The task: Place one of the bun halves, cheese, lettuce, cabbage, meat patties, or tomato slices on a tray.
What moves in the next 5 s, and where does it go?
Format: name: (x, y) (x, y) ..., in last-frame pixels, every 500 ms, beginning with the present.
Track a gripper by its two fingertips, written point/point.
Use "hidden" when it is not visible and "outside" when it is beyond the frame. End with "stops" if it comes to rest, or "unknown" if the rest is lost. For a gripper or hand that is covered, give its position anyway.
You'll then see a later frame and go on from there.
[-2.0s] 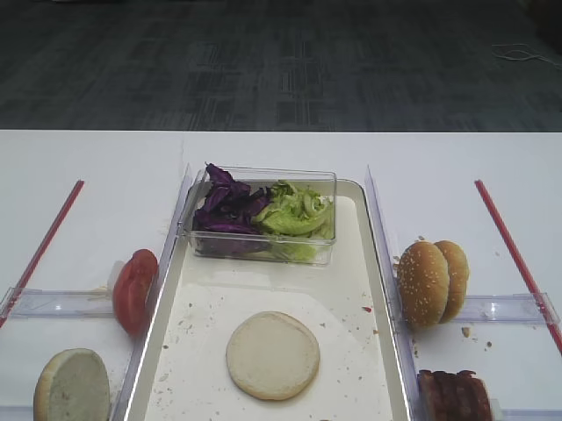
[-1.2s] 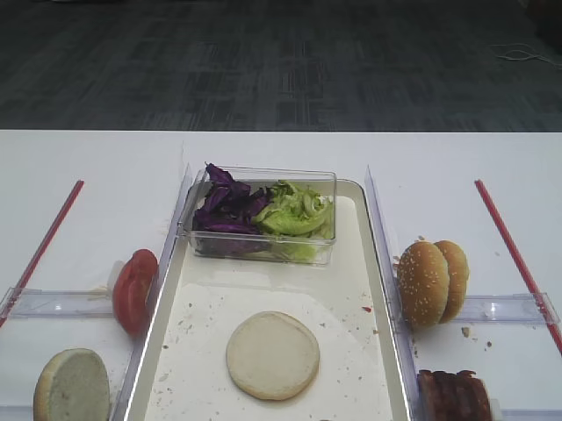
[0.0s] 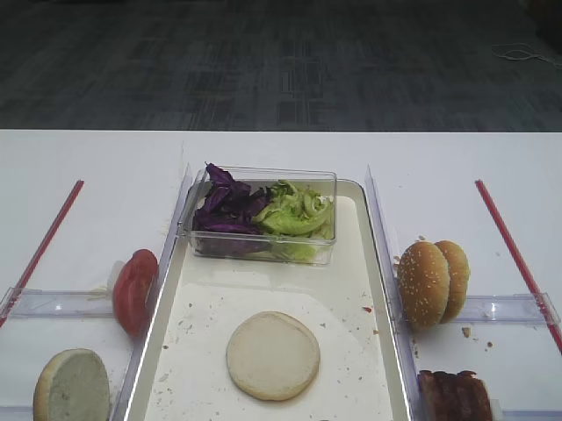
green lettuce leaf: (292, 214) (292, 214) (292, 214) (292, 214) (292, 214) (292, 214) (292, 214) (292, 216) (292, 219) (291, 214) (288, 184)
robot's right gripper: outside outside (515, 193)/outside (492, 180)/(538, 176) (469, 180)/(515, 179) (342, 204)/(383, 192) (264, 210)/(304, 195) (262, 225)/(298, 211) (273, 231)/(291, 223) (280, 229)/(284, 227) (277, 184)/(280, 182)

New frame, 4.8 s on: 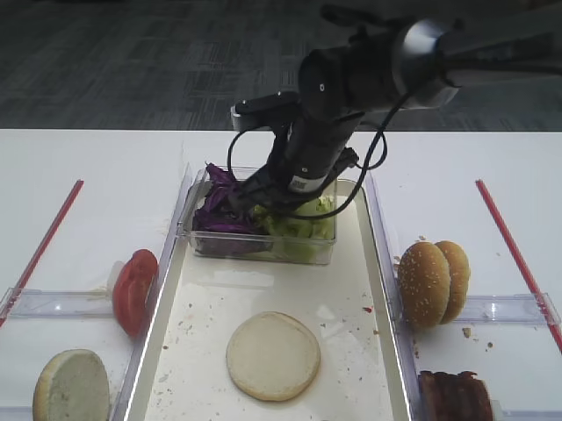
green lettuce leaf: (289, 210) (286, 156) (300, 155) (332, 187) (346, 200) (342, 203) (312, 217) (270, 251) (295, 293) (296, 303) (286, 324)
robot's right gripper: (278, 211)/(281, 209) (276, 147)/(280, 146) (288, 143)/(292, 142) (323, 188)/(328, 186) (338, 197)/(342, 195) (336, 198)/(340, 196) (313, 207)/(317, 205) (259, 247)/(263, 244) (283, 289)/(288, 286) (290, 301)/(294, 298) (278, 322)/(283, 319)

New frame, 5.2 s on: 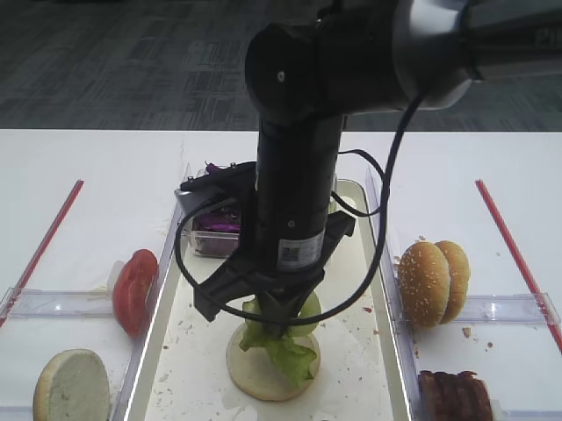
green lettuce leaf: (280, 334) (277, 336) (274, 338) (279, 343) (282, 347) stops
robot's right gripper: (272, 332)/(277, 329) (268, 333)/(272, 330) (265, 334)/(269, 331) (234, 362)/(282, 327) (230, 364)/(280, 327) (236, 304)/(287, 266) (237, 250)/(293, 212) (252, 231)/(306, 193) (343, 167)/(396, 147) (525, 124)/outside (541, 126)/outside

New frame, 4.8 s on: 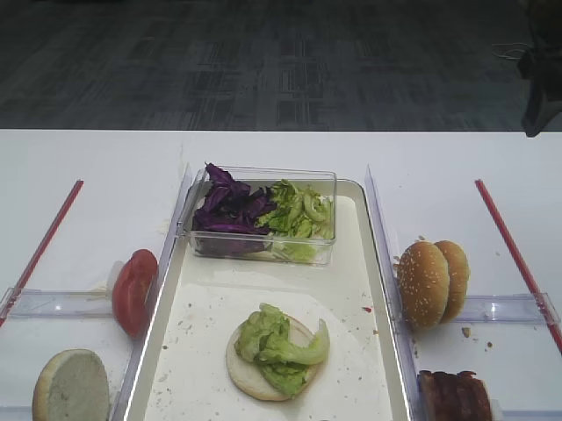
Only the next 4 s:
robot's right gripper: (541, 124)/outside (538, 133)/outside outside outside outside outside outside stops

